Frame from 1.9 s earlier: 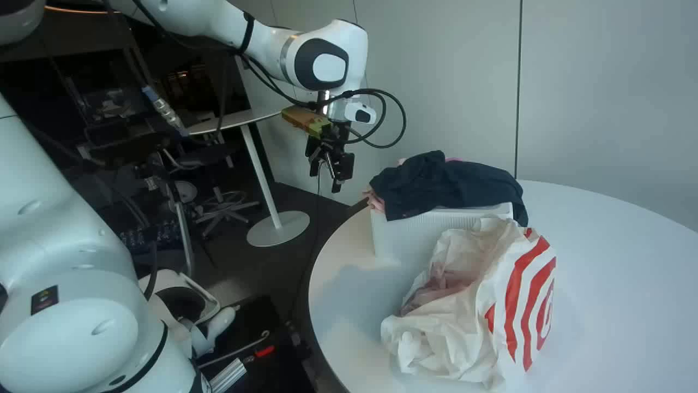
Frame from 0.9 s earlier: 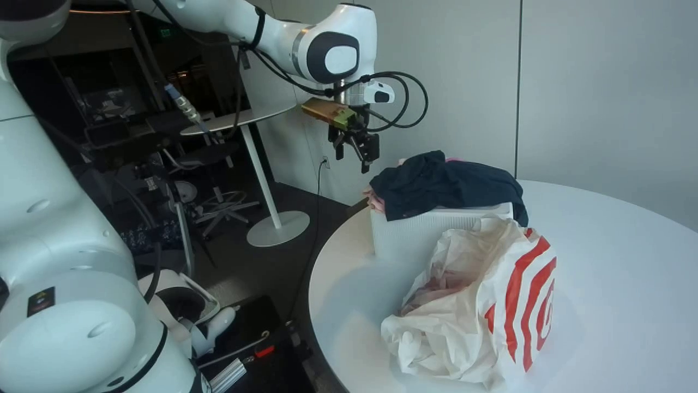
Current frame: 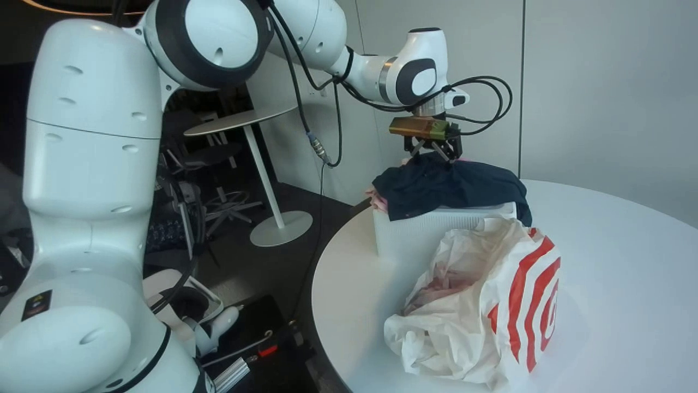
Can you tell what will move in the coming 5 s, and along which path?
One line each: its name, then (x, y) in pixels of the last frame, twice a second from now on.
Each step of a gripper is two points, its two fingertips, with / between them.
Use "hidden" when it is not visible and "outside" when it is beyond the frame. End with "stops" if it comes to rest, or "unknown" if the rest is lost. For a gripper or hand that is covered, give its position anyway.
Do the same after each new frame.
dark navy cloth: (450, 188) (451, 188) (450, 187) (441, 173) (426, 163) (407, 162) (396, 169) (385, 162) (388, 171) (402, 218) (423, 229)
gripper: (450, 170)/(421, 165) (448, 169)/(431, 166) (439, 165)/(436, 165) (423, 140)/(421, 140) (403, 121)/(400, 121) (379, 113)/(377, 112) (365, 122)/(364, 121) (359, 94)/(358, 93) (364, 92)/(363, 92) (388, 151)/(387, 150) (417, 171)/(416, 169)

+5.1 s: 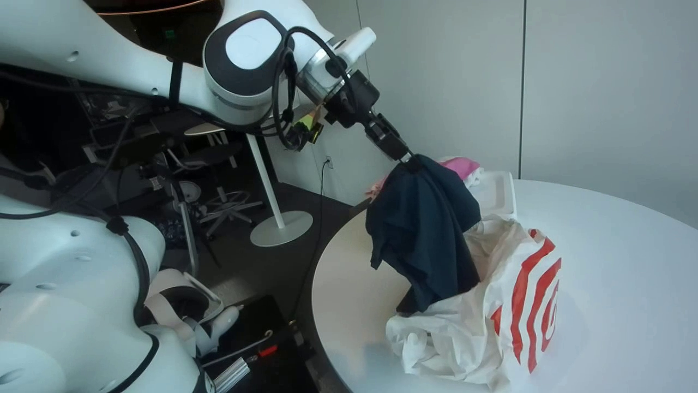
dark navy cloth: (425, 230) (438, 230) (443, 250) (437, 261) (449, 277) (472, 273) (463, 291) stops
white plastic bag with red target logo: (481, 305) (481, 306) (481, 307) (481, 307) (485, 307) (504, 309) stops
gripper: (420, 169)/(419, 168) (433, 150)/(432, 150) (439, 199)/(437, 199) (436, 222)/(434, 221) (468, 243)/(467, 242) (491, 238)/(490, 237) (510, 273)/(509, 271) (517, 298)/(516, 296) (520, 314)/(517, 309) (512, 285)/(501, 271) (457, 254)/(445, 236)

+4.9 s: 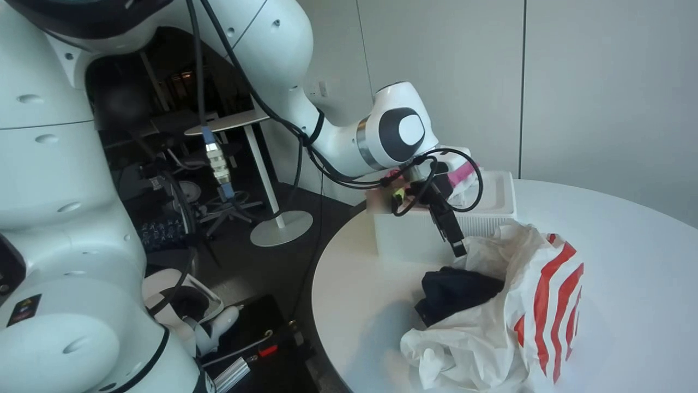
dark navy cloth: (460, 294) (460, 294) (460, 294) (460, 294) (460, 294) (463, 292) (471, 297) (478, 303) stops
gripper: (464, 255)/(451, 238) (440, 271)/(430, 250) (443, 285)/(433, 262) (448, 292)/(441, 274) (445, 288)/(443, 284) (461, 279)/(460, 277) (488, 283)/(487, 282) (503, 309)/(502, 307) (508, 325)/(507, 324) (515, 320)/(508, 309) (495, 279)/(485, 263)

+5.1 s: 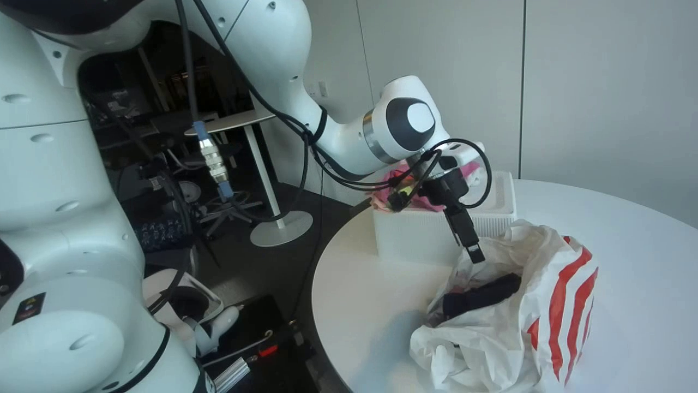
dark navy cloth: (481, 302) (481, 302) (480, 302) (479, 300) (475, 297) (470, 290) (458, 285) (444, 284) (433, 286) stops
white plastic bag with red target logo: (509, 310) (509, 310) (509, 310) (508, 310) (505, 310) (496, 306) (475, 299) (457, 296) (446, 299) stops
gripper: (483, 263)/(473, 245) (454, 257)/(441, 236) (452, 284)/(436, 262) (456, 306)/(442, 285) (454, 301)/(450, 294) (435, 273)/(435, 271) (415, 243)/(414, 242) (385, 238)/(385, 237) (384, 241)/(378, 230) (396, 199)/(381, 189) (425, 160)/(406, 150)

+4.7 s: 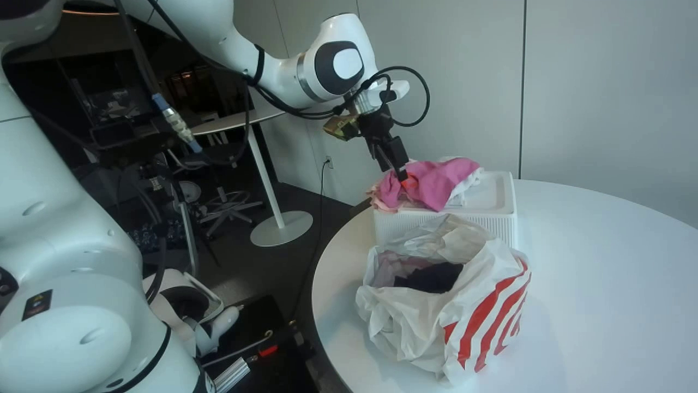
pink cloth: (430, 182) (430, 182) (430, 182) (430, 182) (429, 183) (426, 181) (415, 169) (395, 153) (366, 159) (356, 189) (383, 213)
gripper: (405, 180)/(388, 172) (431, 156)/(411, 145) (433, 152)/(412, 141) (443, 175)/(423, 161) (442, 187)/(429, 178) (436, 183)/(434, 182) (422, 145)/(419, 144) (386, 118)/(384, 118) (348, 117)/(347, 116) (333, 132)/(333, 130) (367, 158)/(368, 156)

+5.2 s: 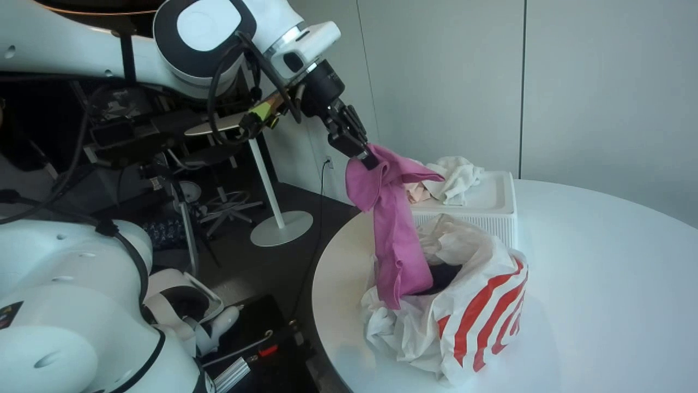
pink cloth: (393, 221) (403, 212) (401, 225) (399, 238) (396, 252) (402, 260) (408, 268) (414, 274) stops
gripper: (377, 166)/(377, 164) (393, 156)/(392, 154) (403, 178)/(402, 176) (407, 197)/(406, 194) (392, 230)/(392, 227) (403, 258)/(403, 255) (437, 278)/(436, 275) (463, 307)/(462, 304) (467, 308)/(462, 296) (442, 252)/(435, 236) (410, 187)/(397, 177)

